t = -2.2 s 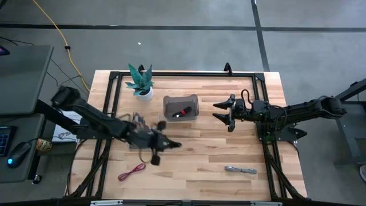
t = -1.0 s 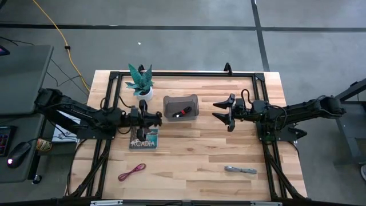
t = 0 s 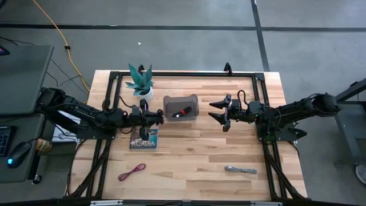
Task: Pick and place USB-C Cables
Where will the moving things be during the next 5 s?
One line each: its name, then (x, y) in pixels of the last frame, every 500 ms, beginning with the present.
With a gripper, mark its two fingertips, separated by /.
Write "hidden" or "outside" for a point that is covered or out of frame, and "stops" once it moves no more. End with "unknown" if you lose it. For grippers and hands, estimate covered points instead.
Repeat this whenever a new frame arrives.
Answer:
black coiled cable: (161, 117) (178, 103) hidden hidden hidden hidden hidden hidden hidden hidden (178, 111)
robot's left gripper: (163, 116)/(163, 117) (178, 105)/(178, 106) (177, 99)/(177, 99) (178, 103)/(178, 103) (181, 112)/(181, 112) (182, 114)/(182, 114) (182, 114)/(182, 115) (181, 112)/(182, 116) (180, 111)/(183, 118) (181, 111)/(184, 118) (184, 106)/(187, 114)

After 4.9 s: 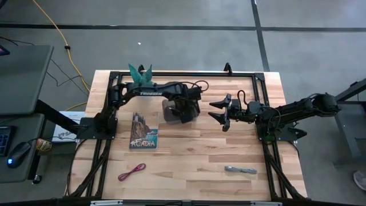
robot's left gripper: (182, 107)/(185, 115) (187, 101)/(190, 109) (184, 106)/(186, 116) (164, 121)/(163, 131) (159, 118)/(158, 128) stops
robot's right gripper: (208, 113)/(209, 104) (208, 113)/(209, 104) (208, 113)/(209, 105) (208, 113)/(209, 105) (208, 113)/(209, 104) (208, 117)/(208, 108) (208, 118)/(208, 109) (207, 120)/(206, 111) (210, 143)/(209, 133) (214, 149)/(215, 139) (233, 159)/(237, 151)

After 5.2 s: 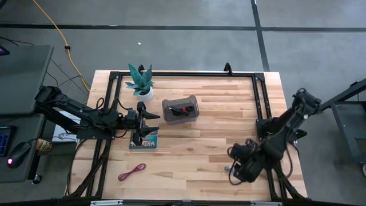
gray coiled cable: (240, 169) hidden hidden hidden hidden hidden hidden (200, 142) (191, 125) stops
robot's right gripper: (234, 166)/(238, 157) (240, 169)/(244, 161) (240, 174)/(244, 166) (241, 174)/(244, 166) (242, 170)/(242, 169) (243, 170)/(243, 170) (234, 164)/(234, 164) (197, 144)/(197, 144) (189, 127)/(189, 127) stops

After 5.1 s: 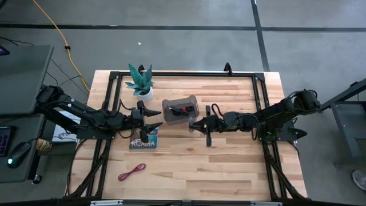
gray coiled cable: (191, 125) (191, 125) (173, 111) hidden hidden hidden hidden hidden hidden hidden hidden
gray plastic container: (180, 109) (180, 109) (180, 109) (181, 110) (182, 110) (186, 110) (192, 112) (199, 113) stops
robot's left gripper: (162, 114)/(163, 123) (162, 116)/(163, 126) (156, 123)/(154, 134) stops
robot's right gripper: (189, 126)/(189, 126) (189, 127)/(189, 126) (179, 110)/(179, 109) (175, 104)/(176, 104) (184, 108)/(184, 108) (189, 111)/(189, 111) (197, 115)/(197, 114) (204, 117)/(205, 116) (205, 117)/(205, 116) (204, 118)/(205, 115) (204, 119)/(206, 112)

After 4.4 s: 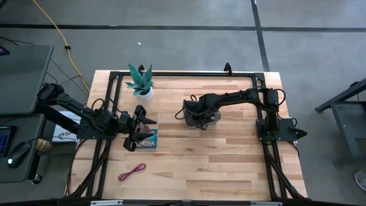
robot's left gripper: (156, 124)/(153, 134) (156, 124)/(153, 134) (156, 124)/(153, 135) (157, 124)/(154, 135) (157, 122)/(155, 133) (157, 122)/(156, 133) (158, 124)/(156, 134) (162, 142)/(159, 151) (131, 158)/(134, 166) (129, 165)/(132, 174) (130, 169)/(133, 177)
robot's right gripper: (205, 117)/(205, 116) (204, 119)/(206, 112) (206, 114)/(208, 107) (198, 114)/(200, 106) (205, 121)/(205, 112) stops

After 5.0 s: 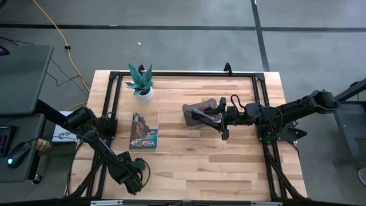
pink coiled cable: hidden hidden hidden hidden hidden hidden (170, 120) (176, 121) (182, 123) (186, 126) (189, 128)
robot's left gripper: (130, 169)/(133, 177) (131, 169)/(134, 178) (132, 172)/(132, 174) (131, 174)/(131, 174) (166, 156)/(166, 156) (187, 140)/(187, 140) (171, 122)/(171, 122) (172, 121)/(172, 121) (185, 125)/(185, 125) (186, 128)/(186, 128) (192, 130)/(192, 130)
robot's right gripper: (204, 122)/(204, 113) (204, 122)/(204, 113) (204, 122)/(204, 113) (204, 122)/(204, 113) (204, 123)/(204, 114) (204, 123)/(204, 114) (204, 122)/(204, 113) (200, 124)/(200, 116) (185, 134)/(184, 125) stops

